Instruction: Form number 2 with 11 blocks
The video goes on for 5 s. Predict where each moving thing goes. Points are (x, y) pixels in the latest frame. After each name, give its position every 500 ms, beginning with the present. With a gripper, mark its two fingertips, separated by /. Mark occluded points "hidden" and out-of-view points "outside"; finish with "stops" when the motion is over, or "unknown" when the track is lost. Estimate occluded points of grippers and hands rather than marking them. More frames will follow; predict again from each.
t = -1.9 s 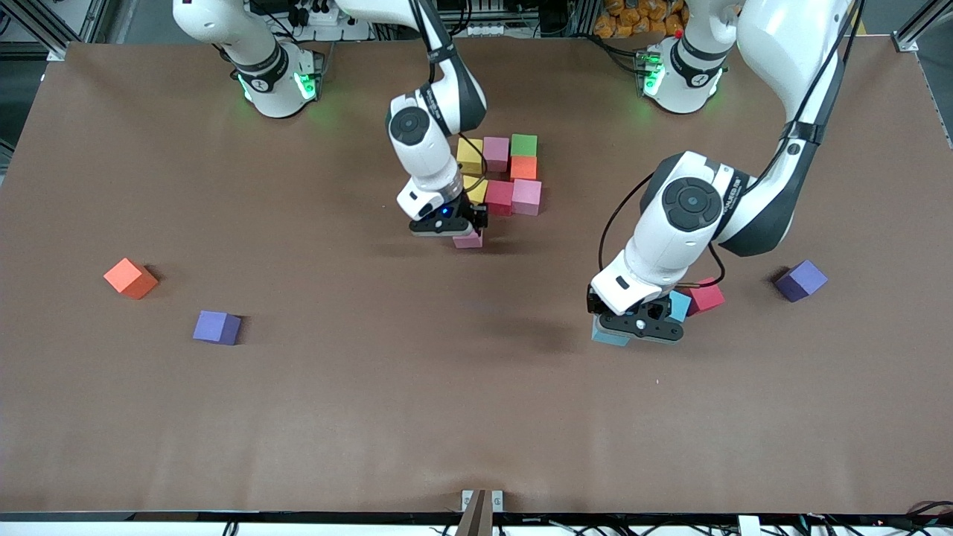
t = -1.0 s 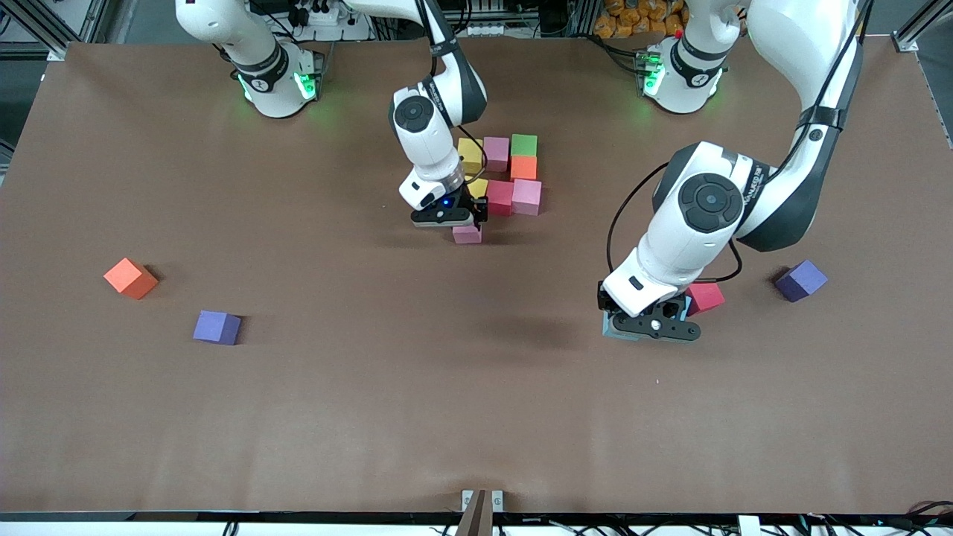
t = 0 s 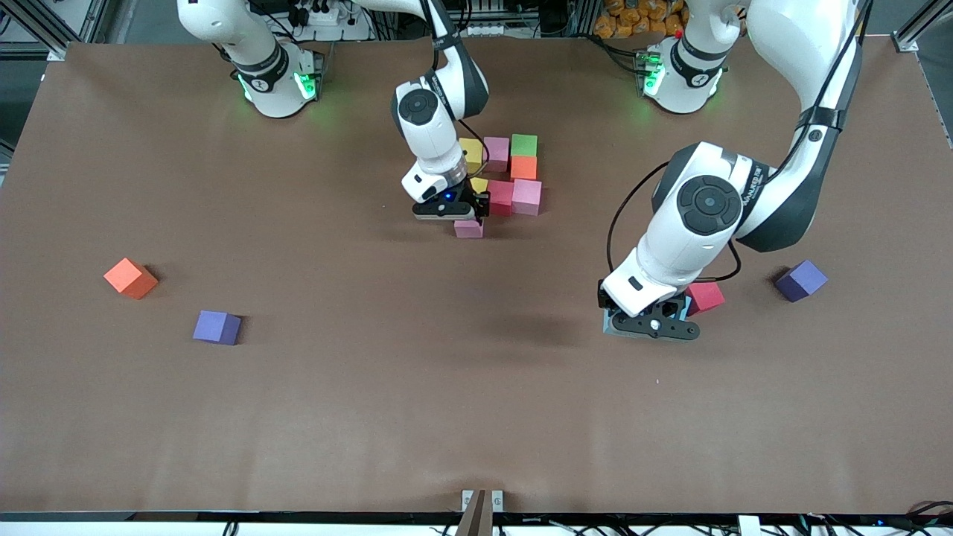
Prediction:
light blue block: (621, 317) (621, 317) (622, 314) (623, 309) (624, 305) (624, 303) (614, 301) (580, 298) (546, 294) (529, 294) hidden
orange block: (131, 278) (131, 278) (131, 278) (131, 278) hidden hidden (131, 279) (133, 280) (134, 281) (132, 283) (137, 298)
robot's left gripper: (612, 314)/(640, 317) (611, 314)/(640, 318) (612, 310)/(641, 314) (614, 300)/(644, 304) (616, 300)/(646, 304) (615, 295)/(644, 299) (611, 293)/(640, 296) (573, 281)/(601, 284) (535, 284)/(562, 288) (522, 288)/(547, 292) (501, 283)/(526, 289)
robot's right gripper: (459, 222)/(480, 223) (444, 220)/(479, 222) (439, 222)/(472, 233) (345, 265)/(381, 266) (263, 301)/(300, 286) (178, 312)/(213, 284) (111, 311)/(141, 276) (106, 302)/(133, 270) (112, 296)/(138, 266) (119, 290)/(136, 271) (128, 300)/(143, 282)

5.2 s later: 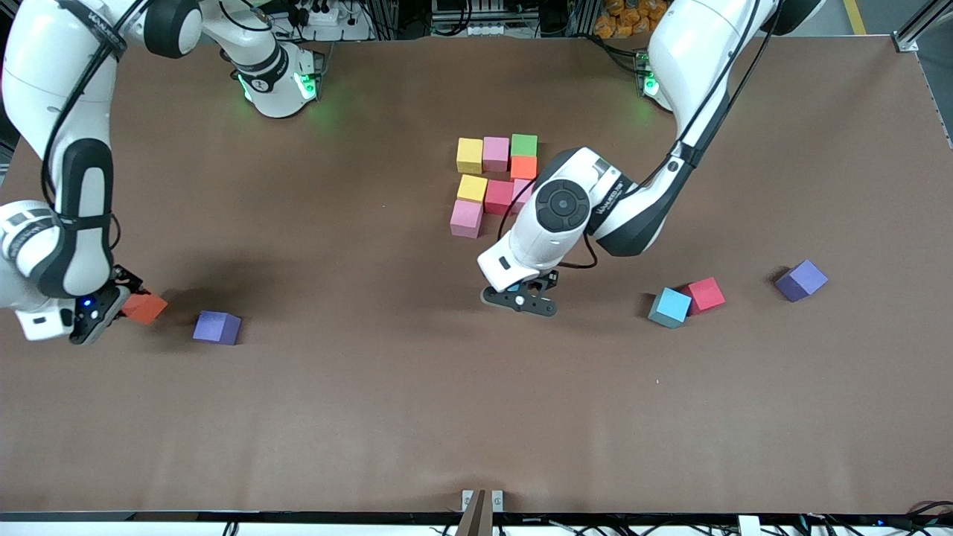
orange block: (141, 307) (136, 314) (139, 310) (148, 305) (192, 305) (235, 316) (276, 313) (316, 309) stops
robot's left gripper: (497, 282)/(521, 288) (482, 281)/(506, 288) (477, 284)/(501, 291) (476, 286)/(500, 293) (474, 283)/(498, 290) (460, 270)/(483, 274) (455, 264)/(477, 264) (454, 254)/(476, 254) (456, 248)/(478, 248) stops
robot's right gripper: (131, 312)/(145, 293) (123, 321)/(139, 301) (129, 320)/(147, 301) (126, 314)/(147, 298) (179, 313)/(201, 301) (224, 322)/(247, 313) (271, 327)/(292, 319) (308, 315)/(330, 306) stops

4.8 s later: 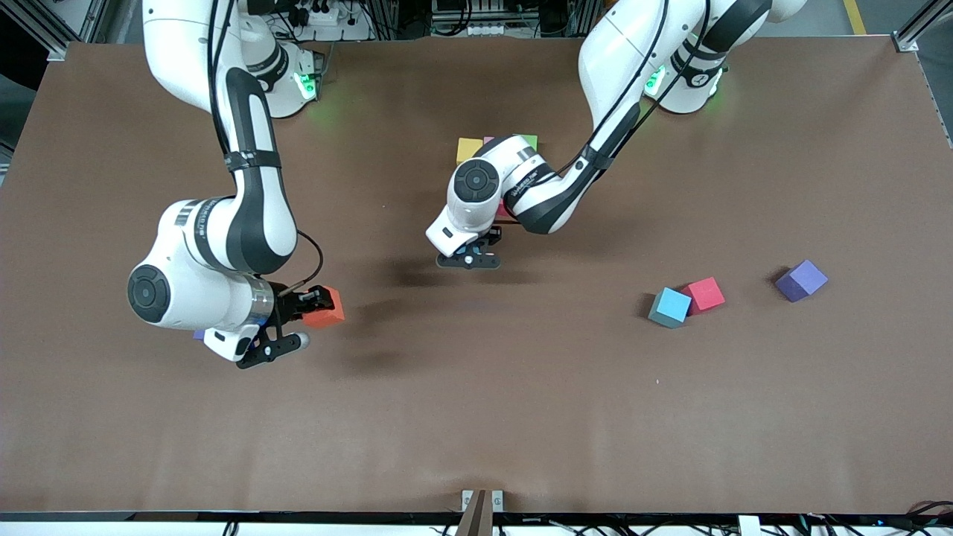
orange block: (322, 308) (321, 308) (320, 308) (325, 307) hidden hidden hidden (508, 247) (506, 246) (500, 246) (496, 250)
robot's left gripper: (453, 243)/(475, 244) (454, 245)/(480, 246) (447, 246)/(486, 249) (449, 252)/(491, 253) (506, 262)/(554, 259) (615, 274)/(669, 278) (683, 272)/(737, 281) (668, 282)/(716, 298) (654, 284)/(698, 303) stops
robot's right gripper: (310, 313)/(332, 305) (309, 314)/(330, 305) (309, 313)/(330, 305) (309, 313)/(330, 305) (344, 307)/(365, 296) (426, 282)/(445, 265) (491, 256)/(505, 237) (511, 250)/(521, 231) (507, 250)/(514, 230) (503, 252)/(507, 231) (498, 256)/(501, 236)

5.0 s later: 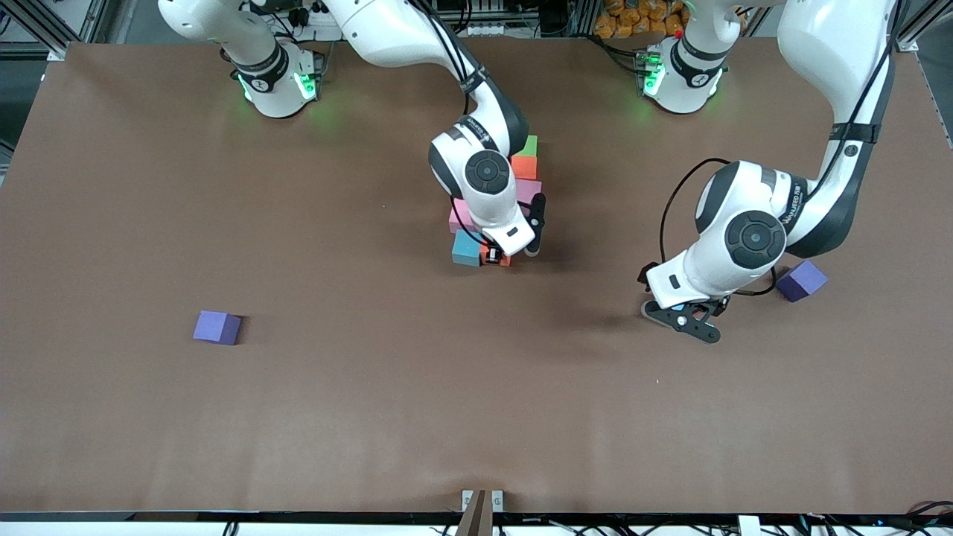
light blue block: (670, 307) (670, 307) (670, 307) (670, 307) (670, 307) (670, 307) hidden hidden hidden hidden (610, 292)
robot's left gripper: (650, 289)/(693, 308) (649, 289)/(692, 308) (644, 293)/(686, 311) (641, 294)/(681, 315) (650, 298)/(689, 318) (653, 297)/(691, 318) (653, 297)/(691, 318) (655, 299)/(692, 318) (651, 303)/(682, 319) (643, 306)/(667, 316) (594, 286)/(619, 286)
robot's right gripper: (498, 256)/(501, 236) (493, 257)/(496, 237) (489, 256)/(492, 235) (488, 256)/(491, 235) (487, 258)/(490, 232) (485, 263)/(489, 227) (477, 259)/(482, 222) (431, 275)/(443, 234) (302, 326)/(328, 287) (168, 342)/(199, 308) (135, 321)/(170, 304)

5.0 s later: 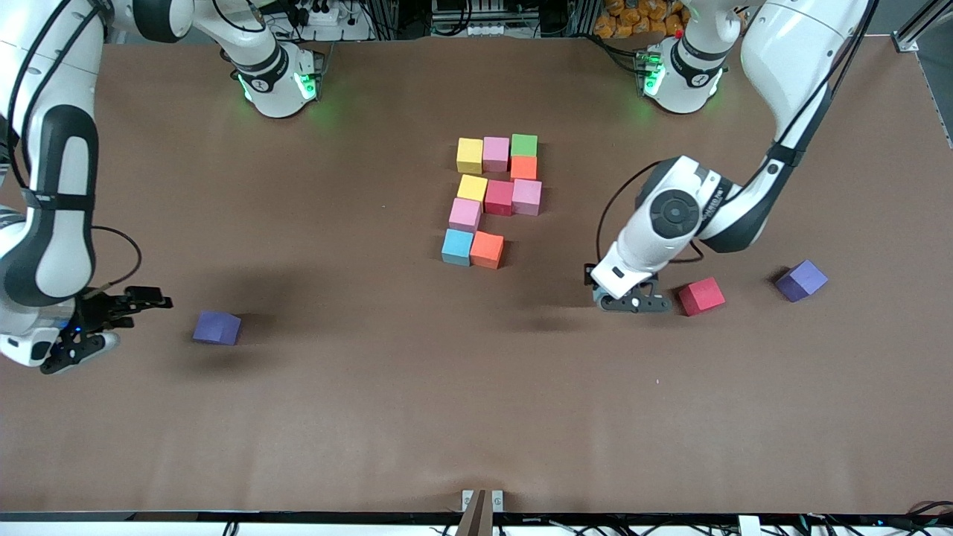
light blue block: (610, 292) (567, 266) (539, 257) (533, 260) (527, 262) (523, 260) stops
robot's left gripper: (594, 286)/(619, 286) (557, 268)/(576, 256) (534, 265)/(544, 246) (528, 269)/(533, 248) (525, 276)/(528, 254) (522, 275)/(525, 253) (518, 271)/(521, 250) (515, 270)/(519, 248) (514, 269)/(517, 247) (515, 269)/(518, 248) (512, 279)/(518, 243)
robot's right gripper: (134, 321)/(170, 304) (172, 316)/(208, 312) (179, 321)/(214, 319) (195, 331)/(231, 329) (189, 332)/(226, 329) (167, 330)/(206, 326) (118, 299)/(163, 294) (76, 231)/(127, 230) (70, 188)/(127, 188) (60, 175)/(119, 176) (58, 174)/(117, 174)

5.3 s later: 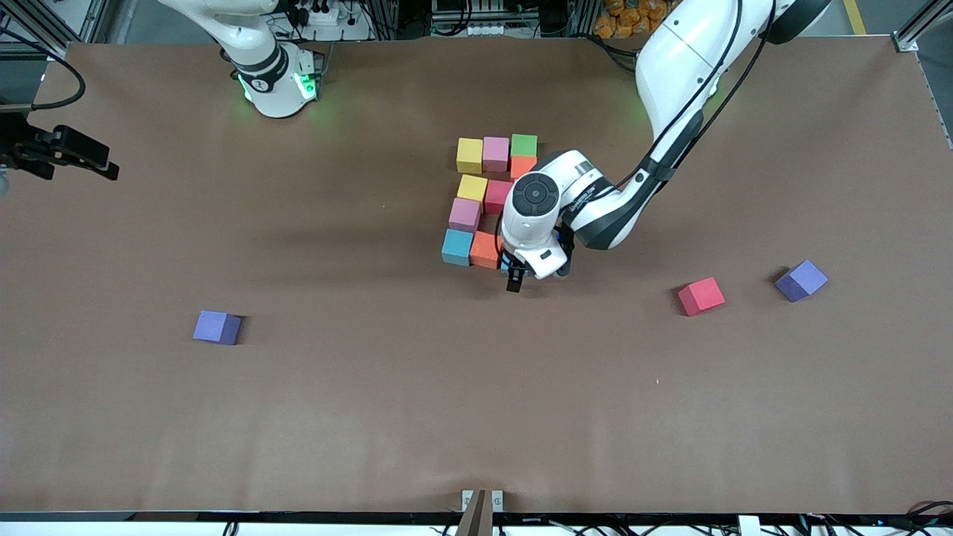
robot's left gripper: (513, 282)/(518, 246) (519, 283)/(528, 245) (553, 288)/(573, 248) (596, 289)/(636, 258) (656, 286)/(707, 264) (688, 269)/(746, 255) (744, 223)/(809, 213) (773, 195)/(842, 188) (788, 190)/(856, 183) (796, 186)/(862, 182) (798, 186)/(865, 181)
robot's right gripper: (57, 175)/(117, 175) (40, 174)/(102, 176) (34, 175)/(96, 177) (26, 174)/(88, 176) (32, 180)/(93, 183) stops

